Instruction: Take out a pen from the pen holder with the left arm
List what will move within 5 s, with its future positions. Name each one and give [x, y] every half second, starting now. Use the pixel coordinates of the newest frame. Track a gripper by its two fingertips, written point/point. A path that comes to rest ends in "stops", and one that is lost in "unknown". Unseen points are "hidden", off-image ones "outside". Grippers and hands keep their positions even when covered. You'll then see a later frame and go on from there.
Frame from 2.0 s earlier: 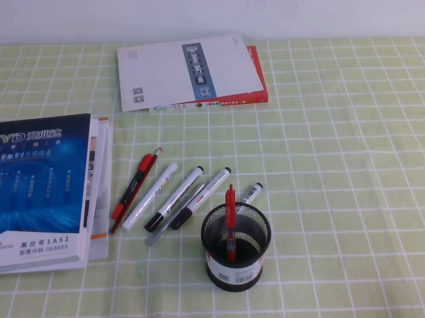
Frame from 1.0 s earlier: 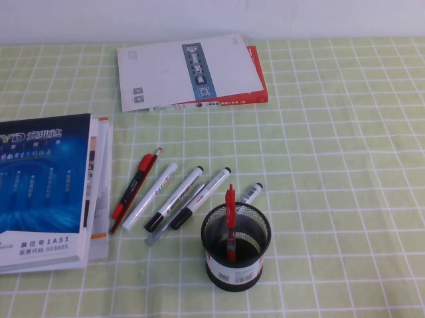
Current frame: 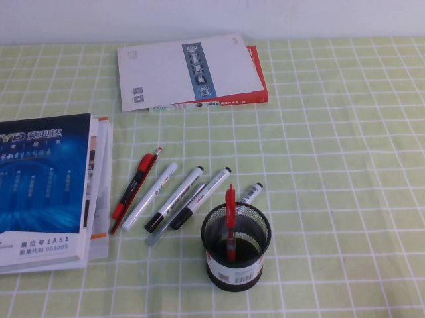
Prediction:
robot's left gripper: outside [2, 223]/[2, 223] [67, 209]/[67, 209] [134, 202]/[134, 202] [202, 205]/[202, 205] [217, 195]/[240, 202] [234, 182]/[258, 189] [230, 185]/[252, 190] [229, 186]/[251, 191] [229, 189]/[250, 194] [237, 189]/[242, 190]

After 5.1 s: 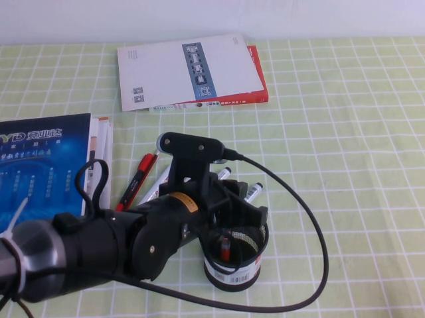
red retractable pen: [227, 228] [226, 217] [226, 192] [204, 145] [159, 145] [164, 161] [169, 182] [173, 187] [175, 190] stops
robot's left gripper: [238, 189]/[242, 190] [239, 174]/[242, 175] [247, 138]/[251, 139] [228, 77]/[232, 79] [187, 105]/[190, 106] [187, 136]/[189, 137] [192, 159]/[194, 160] [192, 158]/[198, 161] [187, 136]/[200, 143] [146, 152]/[147, 152] [94, 214]/[94, 214]

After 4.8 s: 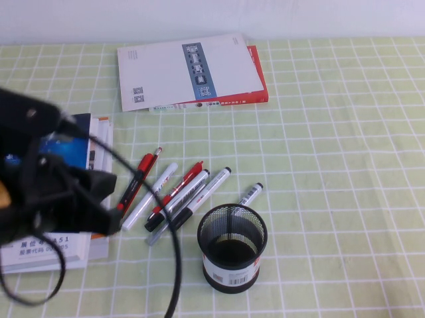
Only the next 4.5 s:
robot's left gripper: [111, 181]/[111, 181] [91, 209]/[91, 209] outside outside outside stops

